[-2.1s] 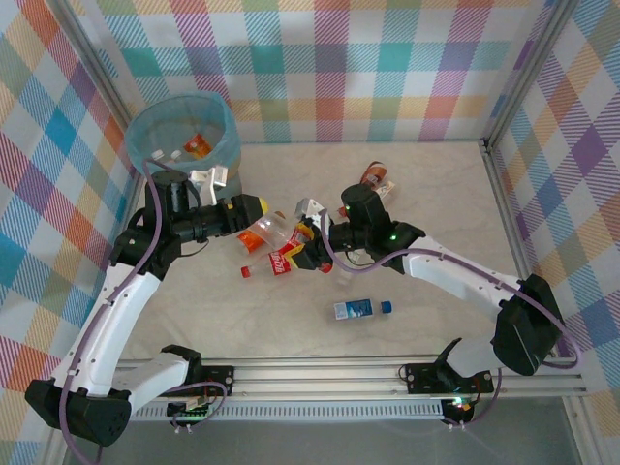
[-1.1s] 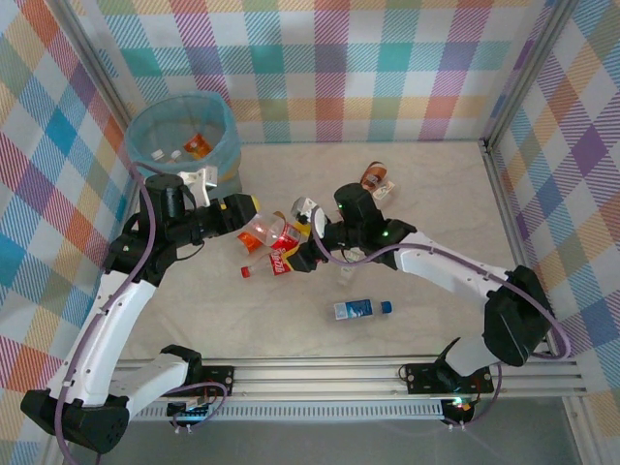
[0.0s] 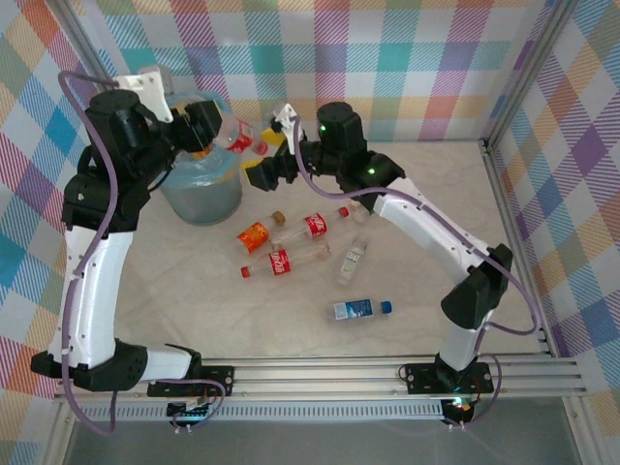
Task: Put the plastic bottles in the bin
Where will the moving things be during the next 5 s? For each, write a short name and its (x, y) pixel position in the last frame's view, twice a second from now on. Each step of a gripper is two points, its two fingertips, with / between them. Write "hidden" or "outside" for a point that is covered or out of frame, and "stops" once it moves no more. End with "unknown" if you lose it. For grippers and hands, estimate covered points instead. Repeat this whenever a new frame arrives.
cola bottle with red label: (229, 132) (198, 128) (183, 137) hidden (198, 192) stops
robot's left gripper: (186, 109)/(211, 105) (126, 79)/(153, 70) (152, 114)/(176, 107) (175, 148)/(196, 144) (173, 153)/(202, 147) (164, 141)/(198, 134) (142, 131)/(181, 121) (169, 172)/(208, 168) (195, 217)/(228, 216) (207, 245)/(236, 239) (205, 245)/(235, 239)
robot's right gripper: (242, 167)/(261, 140) (216, 144)/(236, 126) (211, 158)/(230, 144) (213, 165)/(233, 151) (214, 168)/(233, 154) (214, 170)/(234, 156) (229, 181)/(249, 165) (272, 238)/(284, 210) (289, 266)/(293, 235) (297, 276)/(298, 247) (296, 278)/(296, 256)

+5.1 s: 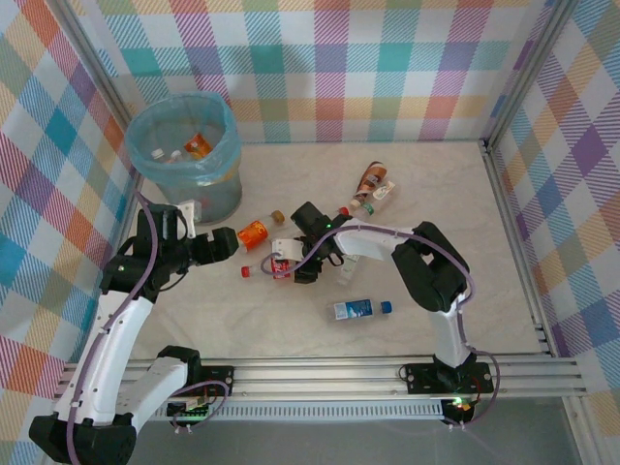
cola bottle with red label: (287, 265) (281, 251) (275, 236) (271, 224) (262, 190) (228, 137) (190, 115) (184, 126) (193, 147) (198, 156) (199, 158)
robot's left gripper: (204, 244)/(233, 238) (204, 226)/(232, 214) (215, 215)/(230, 205) (225, 209)/(233, 202) (213, 179)/(219, 174) (171, 106)/(180, 101) (132, 85)/(142, 78) (126, 89)/(136, 83) (162, 121)/(171, 117) (168, 137)/(187, 129) (166, 137)/(187, 129)
robot's right gripper: (296, 276)/(296, 256) (284, 256)/(287, 236) (275, 250)/(280, 230) (273, 247)/(278, 227) (264, 234)/(275, 199) (244, 179)/(266, 146) (227, 168)/(250, 140) (222, 184)/(243, 161) (217, 193)/(237, 172) stops

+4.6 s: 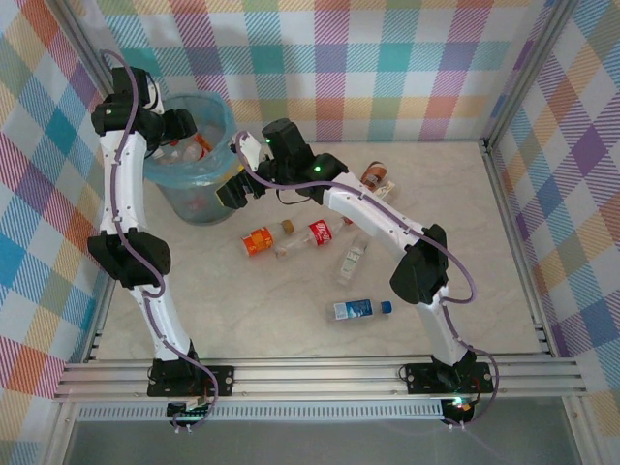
cola bottle with red label: (314, 234) (314, 234) (314, 234) (314, 234) (314, 234) (313, 234) (310, 234) (306, 230) (313, 224) (298, 214) (274, 215)
robot's left gripper: (167, 137)/(190, 128) (167, 137)/(184, 131) (190, 142)/(198, 139) (185, 134)/(209, 124) (169, 126)/(204, 124) (200, 213)/(230, 222) (189, 243)/(220, 251) (185, 250)/(217, 258) (187, 234)/(219, 238) (220, 189)/(247, 187) (244, 173)/(264, 168)
robot's right gripper: (218, 194)/(239, 172) (218, 194)/(239, 172) (219, 194)/(240, 172) (226, 194)/(247, 173) (272, 192)/(303, 182) (288, 228)/(318, 241) (281, 239)/(306, 257) (290, 246)/(308, 260) (301, 251)/(316, 259) (289, 240)/(303, 240) (271, 249)/(281, 244)

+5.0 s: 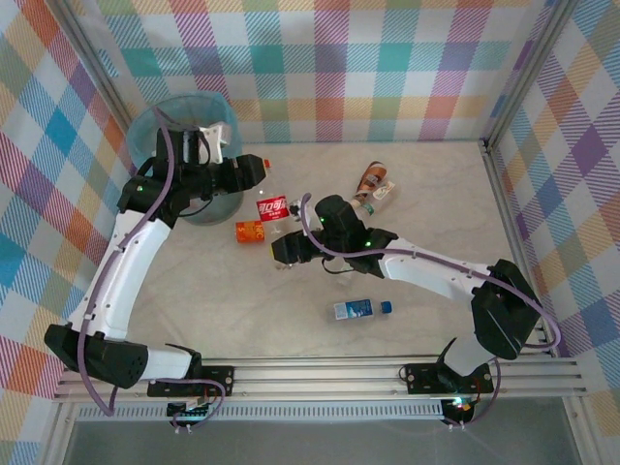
cola bottle with red label: (274, 215) (269, 219) (266, 221) (262, 219) (238, 191) (192, 149) (175, 134) (178, 137) (179, 116) (183, 112) (191, 129)
robot's left gripper: (244, 173)/(264, 168) (249, 171)/(263, 167) (249, 173)/(261, 170) (250, 173)/(258, 170) (207, 133)/(218, 130) (141, 87)/(154, 82) (127, 73)/(139, 68) (140, 72)/(151, 68) (144, 56)/(155, 52) (151, 52)/(161, 48) (167, 71)/(177, 68)
robot's right gripper: (271, 249)/(281, 244) (267, 254)/(276, 249) (264, 258)/(273, 252) (263, 258)/(275, 250) (249, 212)/(275, 191) (236, 156)/(266, 137) (234, 147)/(263, 133) (240, 149)/(267, 139) (244, 146)/(270, 138) (242, 148)/(268, 141) (241, 150)/(267, 144)

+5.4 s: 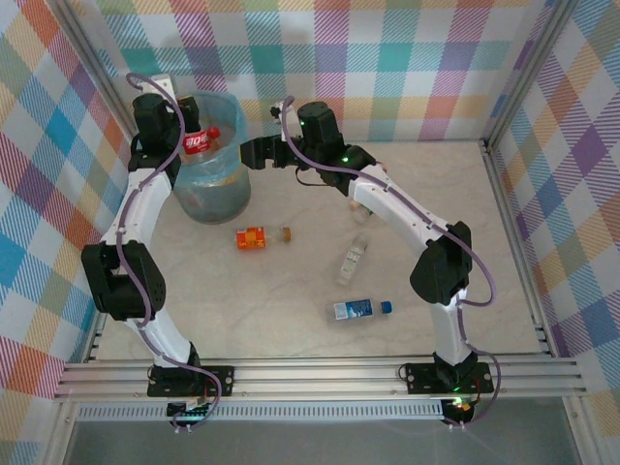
clear bottle with pale label: (353, 259) (353, 259) (353, 259) (353, 259) (353, 259) (353, 259) (353, 259) (336, 248) (315, 239) (306, 242) (296, 245)
robot's left gripper: (176, 101)/(186, 99) (174, 92)/(189, 91) (173, 83)/(179, 82) (187, 108)/(200, 107) (252, 183)/(270, 193) (253, 216)/(273, 225) (250, 215)/(271, 223) (244, 212)/(266, 219) (266, 194)/(289, 195) (267, 204)/(290, 202) (270, 204)/(290, 201)
robot's right gripper: (241, 151)/(266, 145) (240, 154)/(265, 149) (240, 156)/(265, 152) (262, 182)/(288, 176) (339, 248)/(368, 252) (346, 282)/(377, 285) (334, 269)/(362, 273) (340, 267)/(359, 268) (298, 269)/(311, 260) (291, 270)/(302, 259) (294, 269)/(305, 259)

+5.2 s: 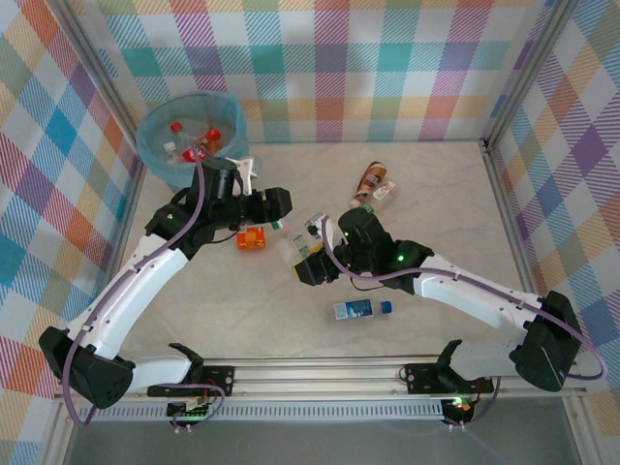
clear bottle with pale label: (293, 246) (286, 236) (277, 224) hidden hidden hidden hidden (201, 174) (200, 177) stops
robot's left gripper: (270, 204)/(291, 201) (269, 202)/(285, 198) (262, 185)/(273, 181) (168, 82)/(183, 78) (174, 106)/(188, 104) (184, 143)/(197, 141) (189, 141)/(205, 139) (182, 118)/(201, 115) (194, 139)/(197, 138) (200, 146)/(203, 145) (203, 144)/(205, 143)
robot's right gripper: (294, 268)/(306, 257) (291, 262)/(303, 250) (274, 249)/(294, 227) (250, 198)/(276, 171) (242, 196)/(266, 170) (244, 202)/(268, 177) (246, 202)/(270, 178) (245, 200)/(268, 177) (245, 201)/(268, 178) (245, 203)/(268, 180) (248, 200)/(273, 178)

